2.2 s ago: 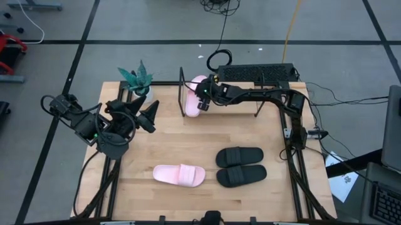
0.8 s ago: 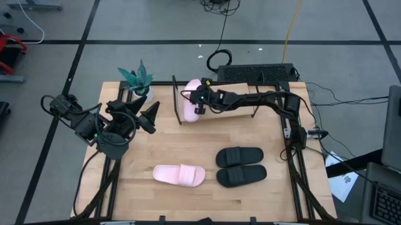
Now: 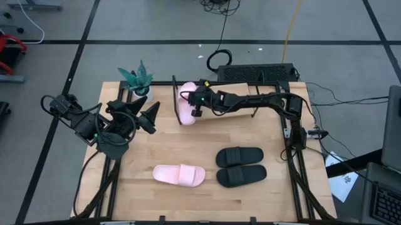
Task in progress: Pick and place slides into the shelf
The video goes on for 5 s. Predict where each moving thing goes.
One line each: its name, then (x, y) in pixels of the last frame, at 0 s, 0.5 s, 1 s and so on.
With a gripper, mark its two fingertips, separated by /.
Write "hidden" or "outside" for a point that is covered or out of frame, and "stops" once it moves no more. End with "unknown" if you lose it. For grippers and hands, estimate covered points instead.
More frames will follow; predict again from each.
robot's left gripper: (148, 96)/(160, 102) (148, 97)/(160, 102) (149, 97)/(161, 103) (149, 97)/(161, 103) (149, 98)/(161, 103) (149, 98)/(161, 103) (149, 98)/(161, 103) (154, 103)/(165, 110) (157, 108)/(168, 117) (157, 108)/(168, 116) (160, 111)/(171, 118)
robot's right gripper: (190, 94)/(190, 93) (189, 97)/(189, 96) (190, 94)/(190, 94) (188, 96)/(189, 95) (187, 98)/(188, 94) (187, 100)/(189, 93) (185, 99)/(188, 89) (190, 135)/(188, 123) (196, 171)/(191, 160) (204, 180)/(198, 171) (200, 180)/(195, 171)

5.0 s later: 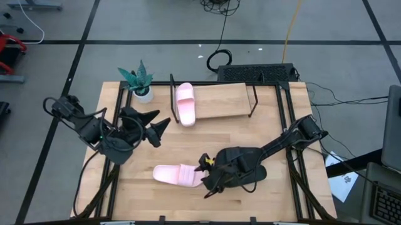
robot's right gripper: (200, 180)/(195, 171) (199, 178)/(194, 170) (198, 177)/(192, 169) (196, 173)/(190, 165) (194, 174)/(189, 167) (195, 176)/(190, 169) (196, 178)/(190, 170) (193, 175)/(188, 168) (191, 174)/(187, 169) (189, 171)/(187, 170) (183, 166)/(183, 165)

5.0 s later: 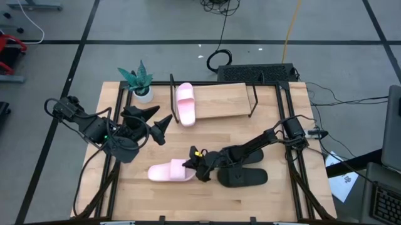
pink slide sandal: (174, 171) (171, 163) (175, 158) (182, 165) (184, 173) (184, 168) (184, 159) (185, 155) stops
robot's left gripper: (160, 106)/(173, 115) (160, 106)/(173, 114) (161, 107)/(173, 115) (162, 108)/(174, 117) (168, 120)/(178, 132) (170, 127)/(179, 138) (176, 136)/(186, 146) (174, 141)/(184, 149) (173, 141)/(183, 149) (175, 143)/(184, 151) (172, 146)/(183, 152)
robot's right gripper: (183, 166)/(183, 165) (179, 160)/(179, 160) (184, 154)/(184, 154) (193, 161)/(193, 161) (195, 170)/(195, 170) (195, 163)/(195, 163) (196, 155)/(196, 155) (199, 150)/(199, 150) stops

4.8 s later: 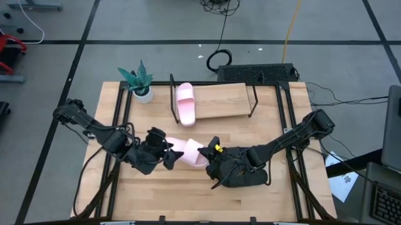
pink slide sandal: (185, 152) (186, 152) (187, 154) (187, 153) (188, 154) (190, 153) (190, 150) (194, 133) (206, 107) (213, 95) (210, 89)
robot's left gripper: (174, 145)/(184, 153) (172, 144)/(184, 148) (182, 147)/(192, 150) (186, 150)/(191, 152) (191, 153)/(191, 154) (192, 153)/(192, 153) (188, 153)/(188, 153) (194, 132)/(194, 132) (207, 108)/(207, 108) (214, 91)/(214, 91) (211, 82)/(211, 82)
robot's right gripper: (199, 150)/(199, 150) (198, 149)/(198, 149) (199, 151)/(199, 151) (199, 150)/(199, 150) (198, 150)/(198, 150) (200, 146)/(200, 145) (211, 142)/(211, 141) (231, 140)/(231, 139) (261, 120)/(262, 119) (270, 118)/(271, 117) (273, 113)/(274, 112)

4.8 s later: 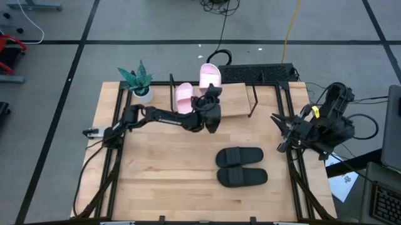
pink slide sandal: (210, 88) (209, 91) (209, 95) (207, 96) (206, 98) (203, 98) (206, 101) stops
robot's left gripper: (211, 84)/(211, 84) (209, 83)/(209, 83) (211, 86)/(211, 86) (209, 89)/(209, 89) (208, 92)/(208, 92) (205, 88)/(205, 88) (208, 90)/(208, 90) stops
robot's right gripper: (272, 116)/(273, 114) (278, 107)/(278, 105) (280, 103)/(281, 102) stops

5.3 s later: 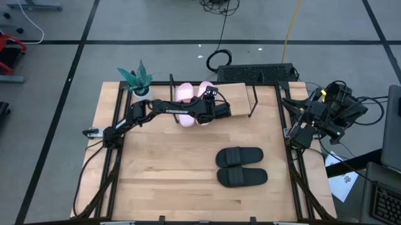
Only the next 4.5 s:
robot's left gripper: (208, 94)/(208, 94) (205, 96)/(205, 96) (205, 96)/(205, 96) (204, 97)/(205, 95) (205, 100)/(207, 96) (207, 101)/(210, 95) (208, 102)/(211, 94) (210, 99)/(214, 93) (185, 112)/(193, 112) (156, 135)/(162, 143)
robot's right gripper: (281, 101)/(282, 100) (281, 101)/(282, 99) (281, 101)/(282, 100) (281, 101)/(282, 100) (281, 101)/(282, 100) (281, 101)/(282, 100) (281, 101)/(282, 99) (281, 101)/(282, 99) (277, 117)/(277, 115) (252, 159)/(252, 158)

